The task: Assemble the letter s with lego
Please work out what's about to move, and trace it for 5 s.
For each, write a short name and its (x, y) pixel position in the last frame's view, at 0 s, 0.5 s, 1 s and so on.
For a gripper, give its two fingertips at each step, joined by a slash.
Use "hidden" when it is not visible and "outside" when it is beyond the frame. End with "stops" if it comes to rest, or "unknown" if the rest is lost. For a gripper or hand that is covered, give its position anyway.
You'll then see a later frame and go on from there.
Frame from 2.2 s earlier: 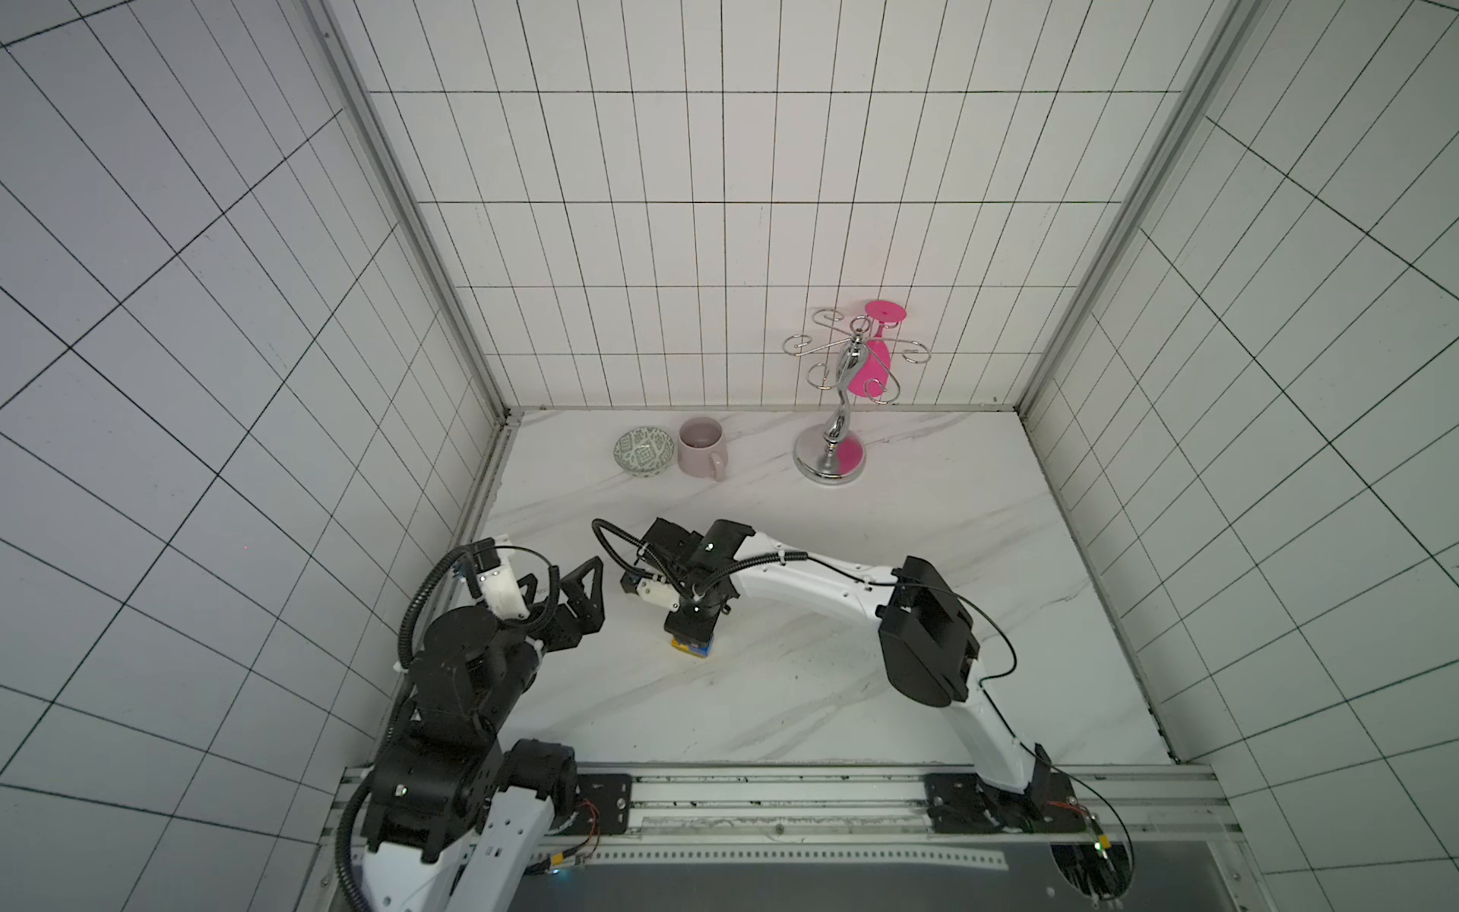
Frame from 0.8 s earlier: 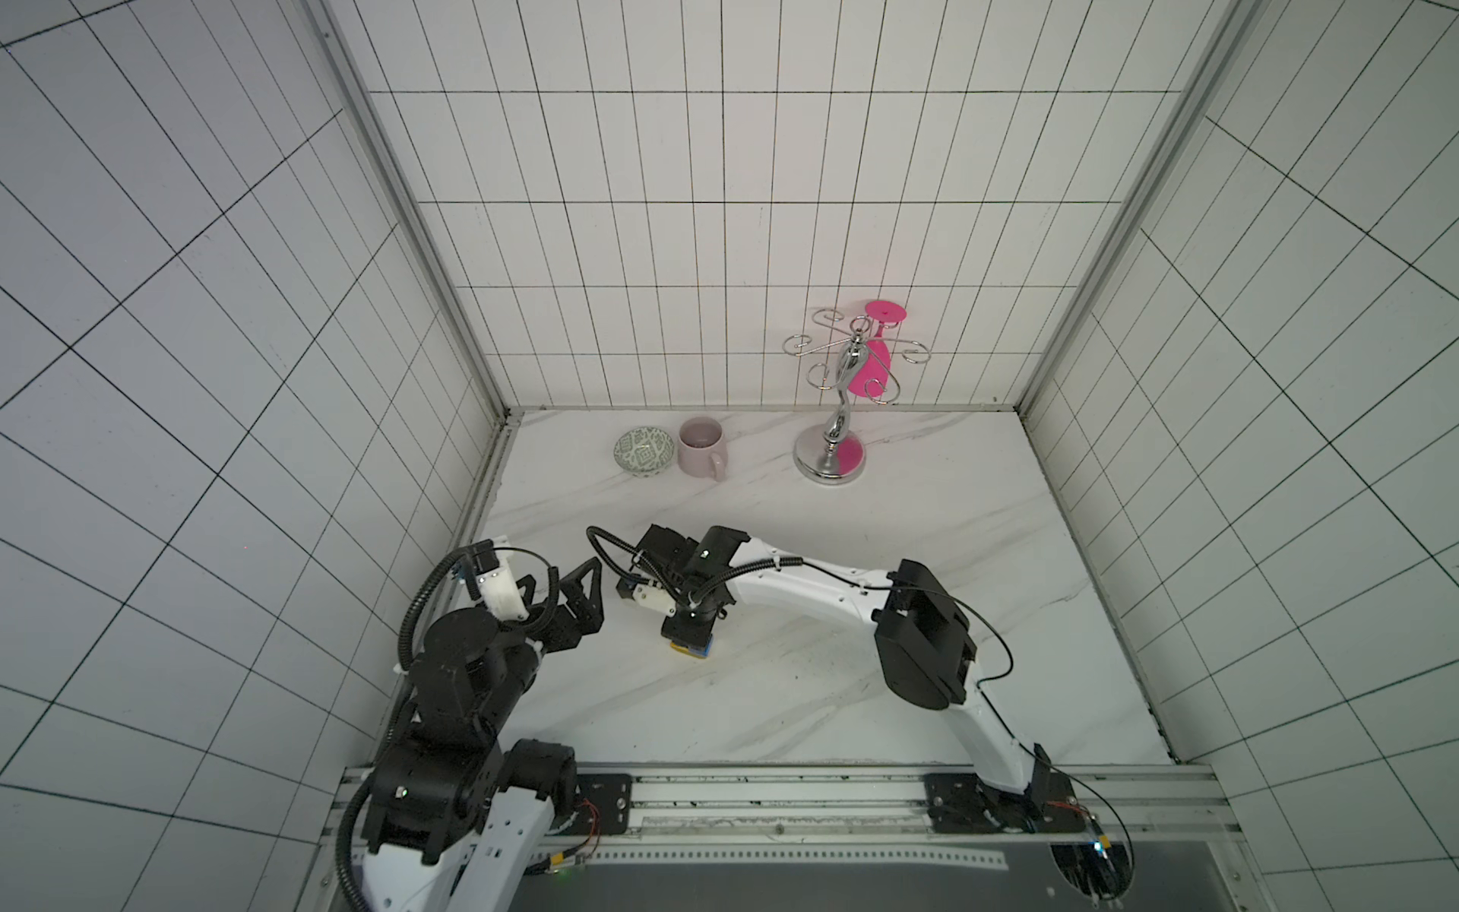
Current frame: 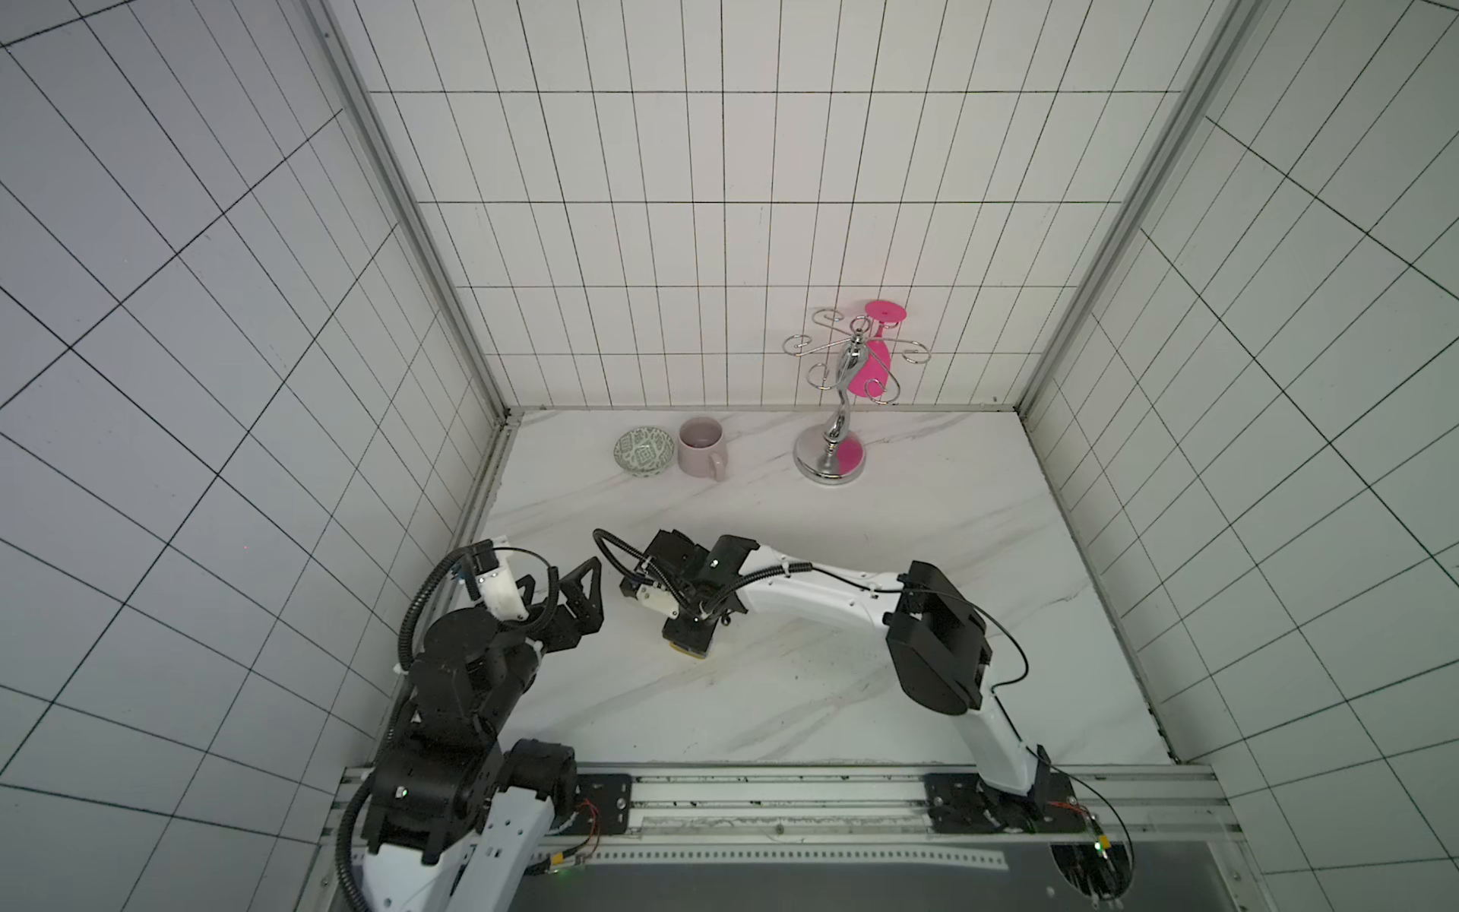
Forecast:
robot's right gripper: (679, 642)/(687, 623) (680, 640)/(688, 621) (684, 644)/(697, 615) (684, 651)/(703, 609) (709, 617)/(749, 574) (706, 637)/(738, 652) (701, 632)/(727, 650) (696, 633)/(723, 649) stops

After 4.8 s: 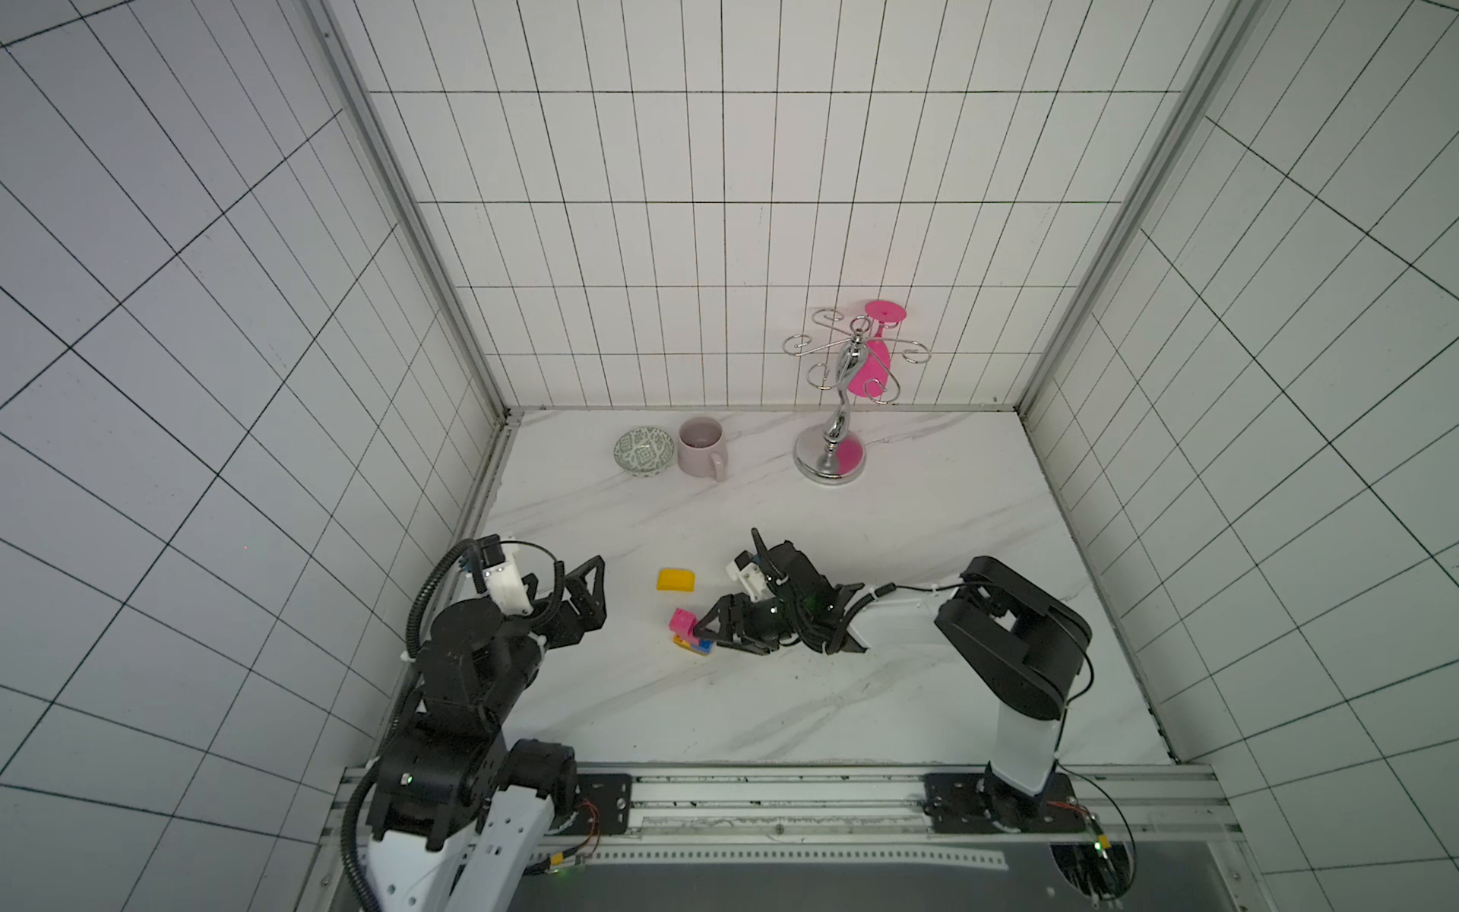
robot's left gripper: (540, 575)/(599, 559) (540, 575)/(599, 559) (548, 572)/(607, 557) (606, 521)/(660, 528) (646, 509)/(672, 545) (668, 552)/(681, 585) (670, 563)/(680, 588) (671, 563)/(682, 587) (660, 566)/(671, 587) (670, 570)/(675, 581) (658, 534)/(666, 545)
robot's right gripper: (694, 632)/(717, 642) (694, 632)/(717, 641) (706, 614)/(742, 615) (740, 569)/(777, 548) (770, 592)/(798, 561) (769, 588)/(797, 559) (773, 571)/(802, 548) (777, 574)/(806, 553) (777, 570)/(805, 550) (778, 573)/(807, 554) (775, 604)/(797, 572)

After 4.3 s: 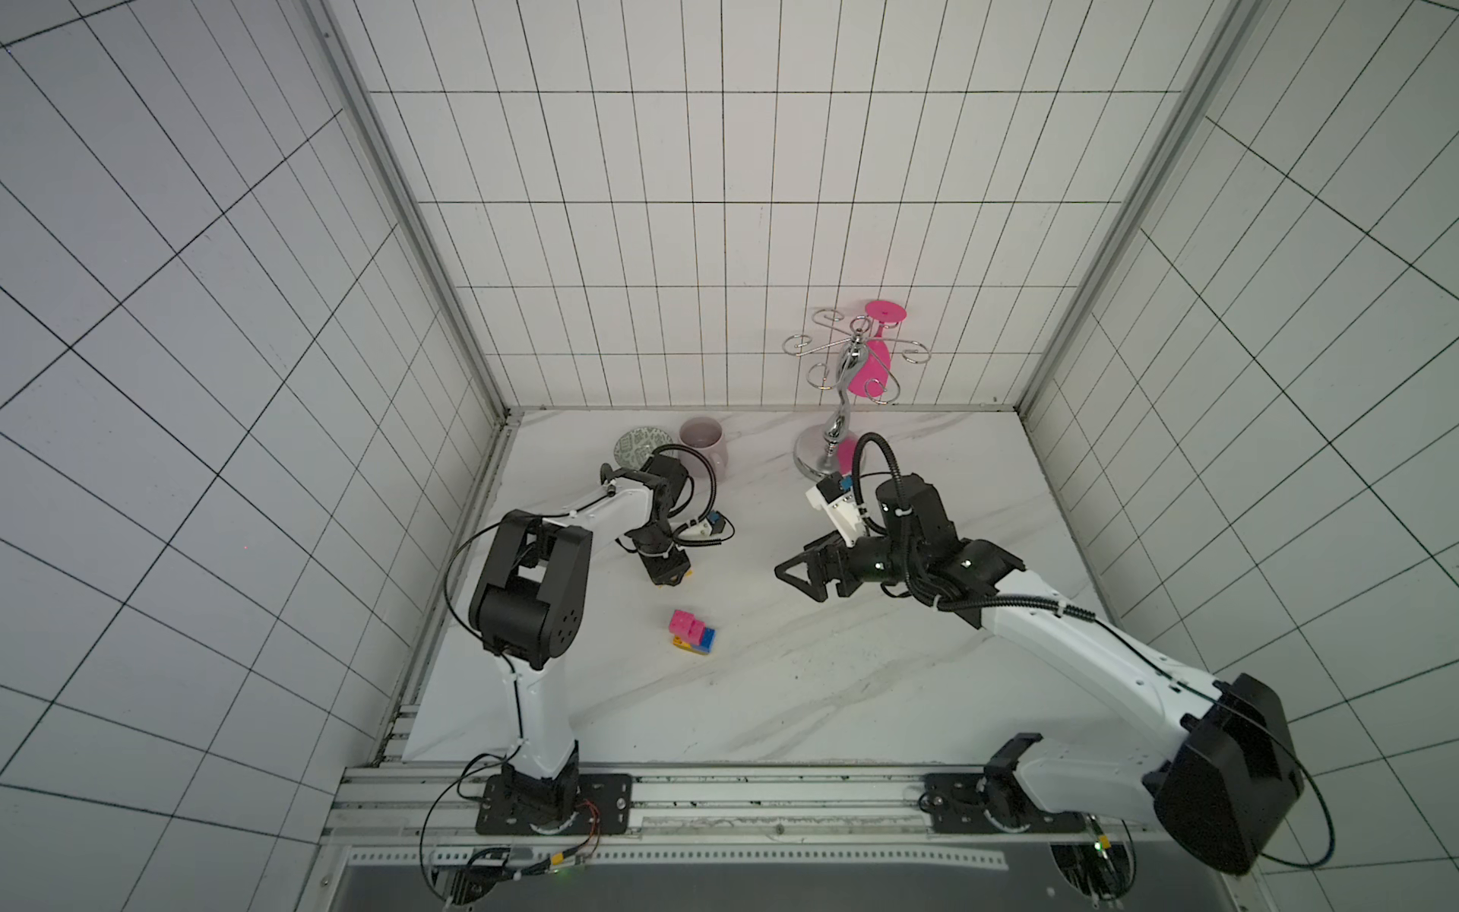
robot's left gripper: (667, 566)/(676, 584) (669, 569)/(675, 579) (650, 513)/(660, 525) (651, 563)/(661, 576) (647, 571)/(657, 584) (643, 576)/(653, 588) (643, 576)/(653, 589) (659, 586)/(668, 599) stops
robot's right gripper: (777, 571)/(805, 551) (779, 575)/(808, 553) (743, 665)/(758, 619) (701, 660)/(717, 613) (688, 663)/(702, 618) (688, 650)/(703, 610) (697, 642)/(708, 614) (737, 667)/(748, 630) (711, 646)/(723, 609) (698, 635)/(708, 600) (695, 632)/(704, 601)

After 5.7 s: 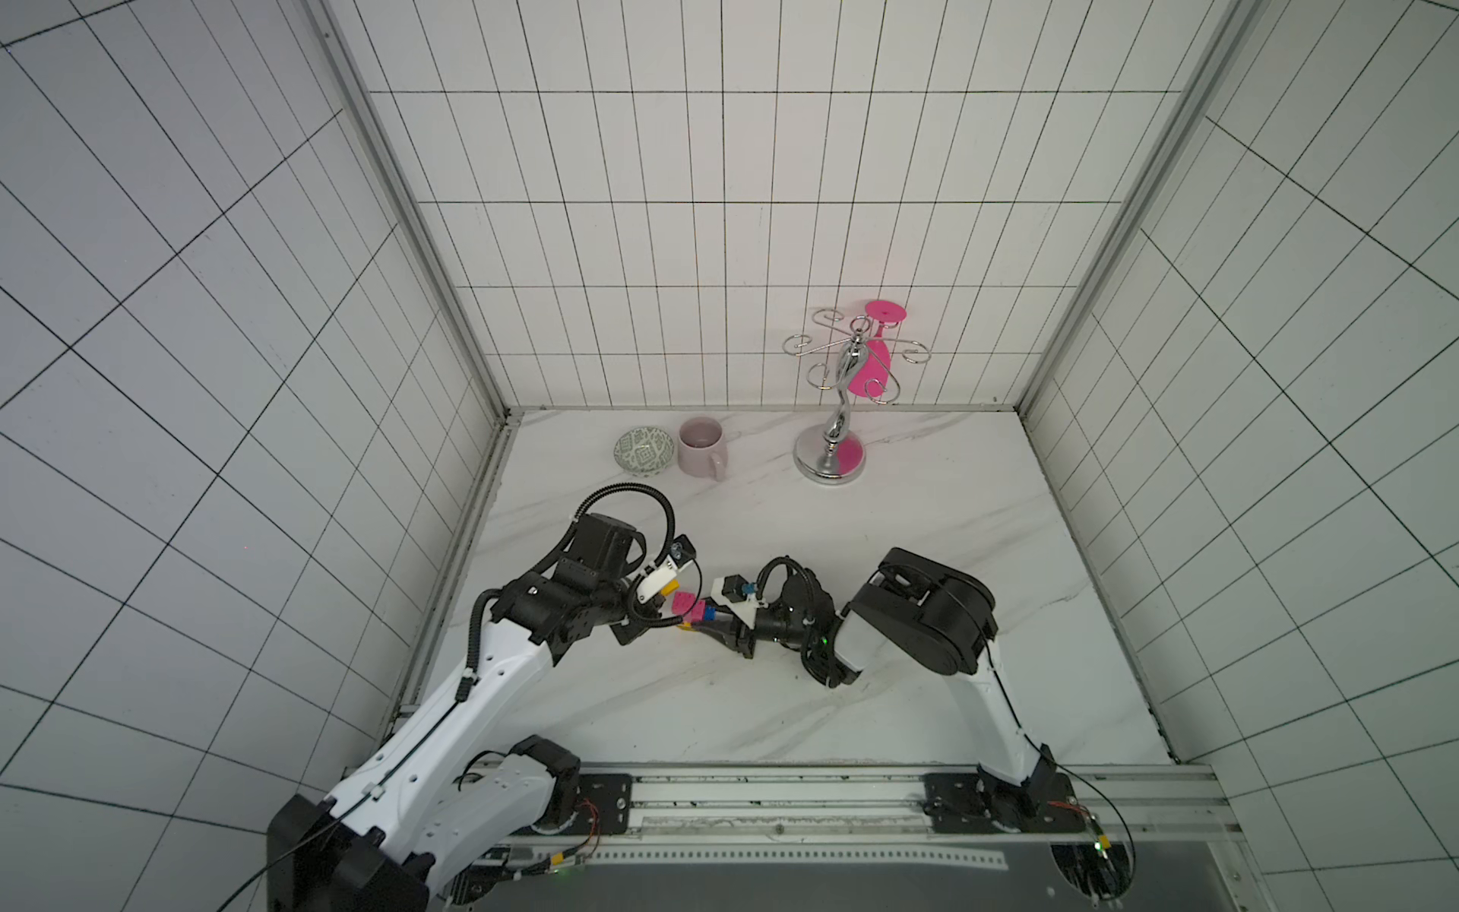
yellow lego brick: (666, 591) (686, 613) (711, 623) (727, 629) (736, 634) stops
pink, blue and orange lego assembly: (693, 613) (725, 634) (733, 643) stops
robot's left gripper: (652, 588)/(661, 601) (673, 612)/(678, 627) (698, 623)/(698, 639) (724, 619)/(721, 635) (729, 631)/(728, 647) (734, 626)/(732, 642) stops
robot's right gripper: (693, 623)/(698, 602) (726, 645)/(729, 625) (738, 658)/(740, 637) stops

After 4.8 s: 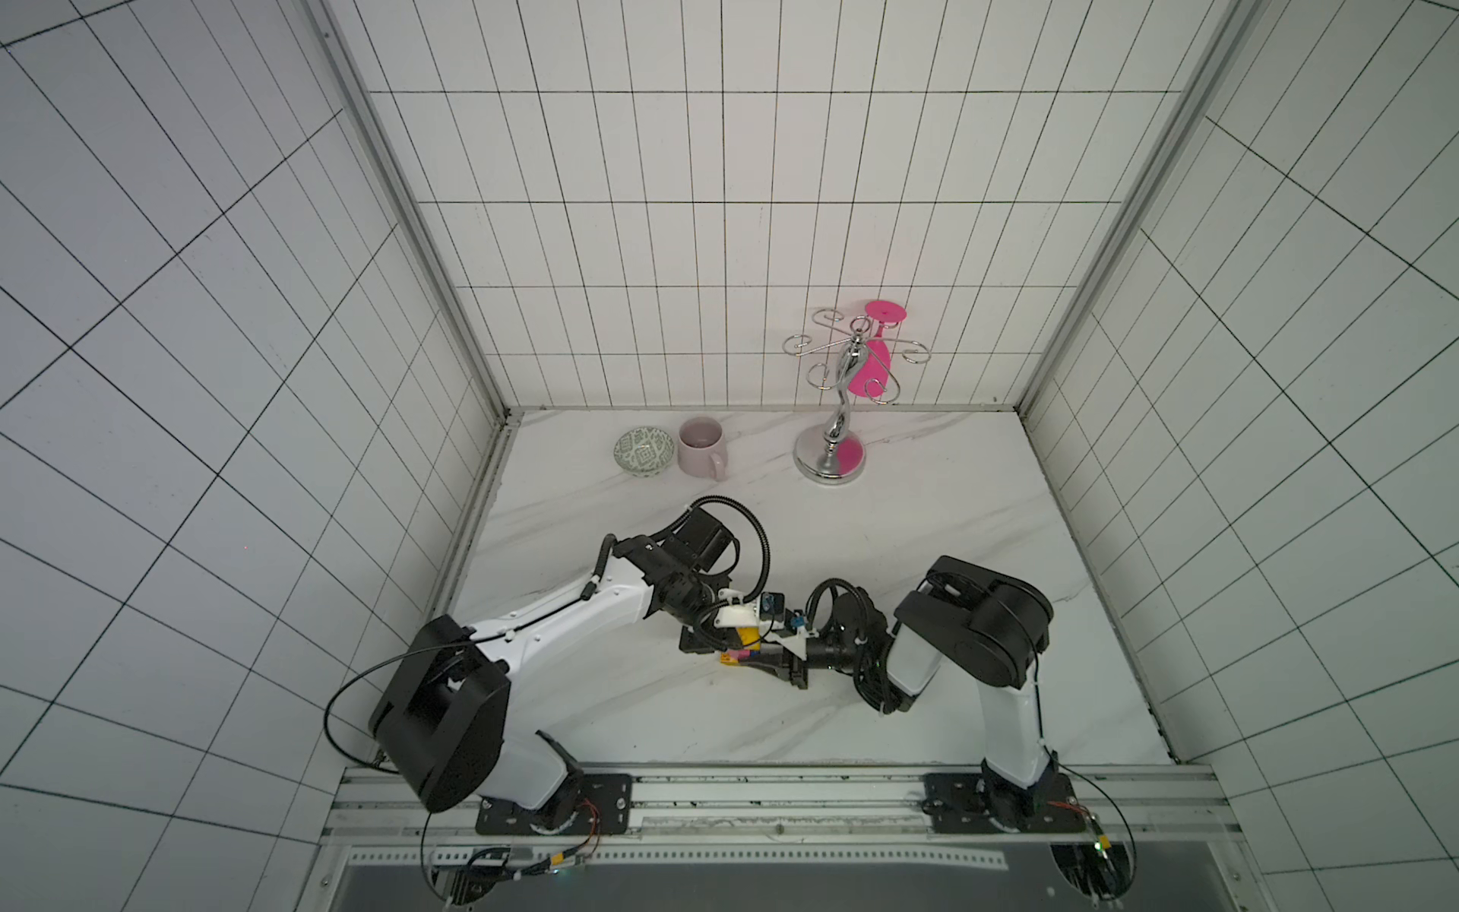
robot's left gripper: (741, 632)/(740, 648) (743, 631)/(742, 647) (736, 614)/(737, 675) (715, 588)/(724, 649) (706, 599)/(718, 661) (732, 599)/(747, 660) (728, 597)/(755, 651) (697, 570)/(732, 625) (688, 589)/(720, 638) (688, 599)/(718, 647) (690, 606)/(718, 654)
robot's right gripper: (740, 659)/(742, 638) (740, 658)/(742, 638) (740, 658)/(742, 638) (740, 674)/(745, 626) (768, 659)/(785, 600) (806, 635)/(828, 570) (806, 634)/(827, 571) (774, 663)/(788, 614) (756, 685)/(764, 641) (740, 665)/(746, 634) (745, 658)/(749, 637)

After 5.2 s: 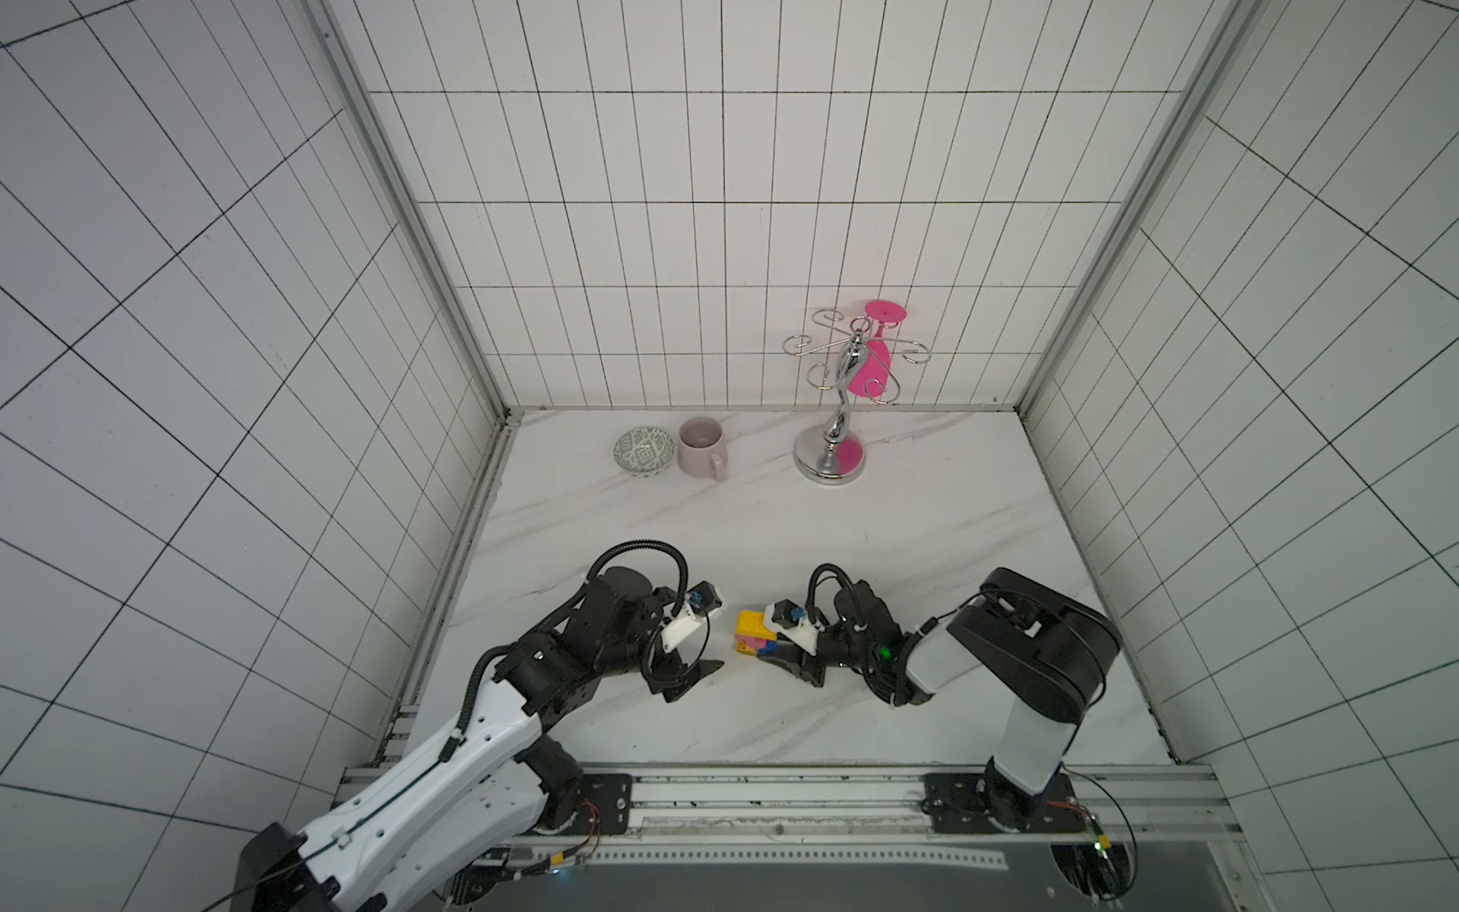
robot's left gripper: (695, 611)/(720, 663) (720, 610)/(731, 664) (759, 591)/(762, 644) (763, 615)/(763, 662) (753, 617)/(754, 661) (763, 616)/(764, 652) (768, 620)/(769, 650) stops
robot's right gripper: (759, 655)/(764, 634) (773, 659)/(786, 614) (789, 628)/(808, 581) (795, 628)/(814, 581) (796, 627)/(814, 582) (796, 627)/(814, 582) (796, 627)/(815, 582) (796, 626)/(815, 581) (797, 624)/(817, 580) (801, 615)/(823, 572) (804, 611)/(827, 569)

